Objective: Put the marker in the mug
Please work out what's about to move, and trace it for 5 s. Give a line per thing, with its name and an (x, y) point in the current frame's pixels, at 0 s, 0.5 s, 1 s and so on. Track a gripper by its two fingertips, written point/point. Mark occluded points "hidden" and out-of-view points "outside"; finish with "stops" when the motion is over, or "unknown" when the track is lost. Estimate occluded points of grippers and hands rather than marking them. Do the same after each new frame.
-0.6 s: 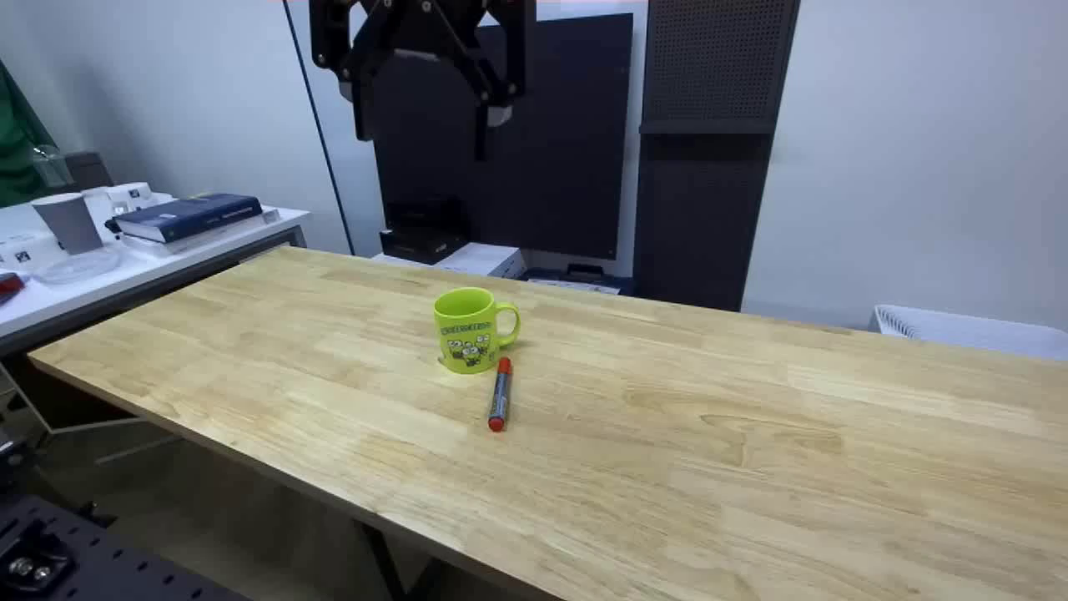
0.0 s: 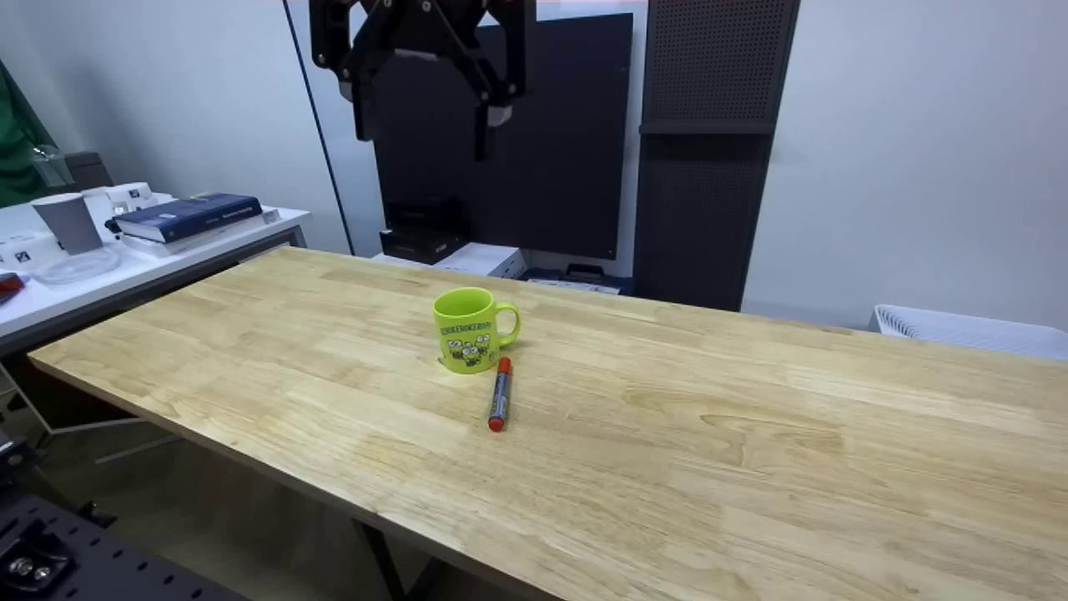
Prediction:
gripper: (484, 157)/(378, 137) (496, 152)/(392, 136) (572, 209)/(482, 207) (536, 293)/(457, 295) (535, 304)/(456, 307) (516, 343)/(438, 351) (507, 358)/(433, 365) (507, 359)/(441, 361) (518, 373)/(450, 376) (525, 386)/(460, 389) (517, 397)/(487, 398)

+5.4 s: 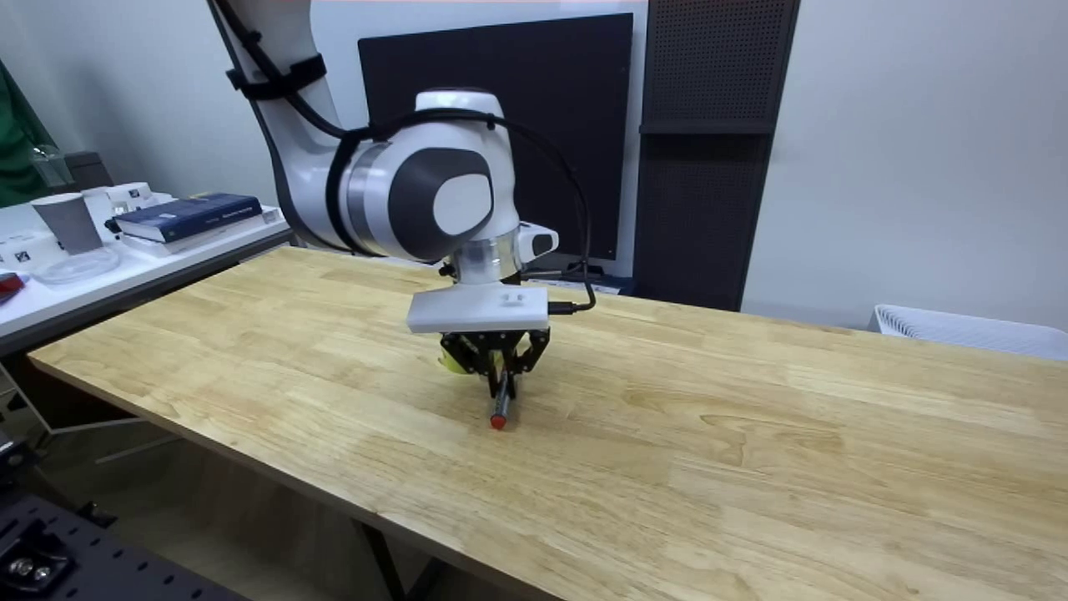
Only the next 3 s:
red-capped marker: (502, 392) (490, 366) (432, 292) (430, 256) (446, 284) (452, 301) (459, 320)
gripper: (513, 393)/(498, 393) (503, 369)/(488, 369) (448, 297)/(430, 296) (444, 262)/(427, 261) (455, 291)/(440, 289) (460, 306)/(446, 304) (471, 301)/(431, 295)

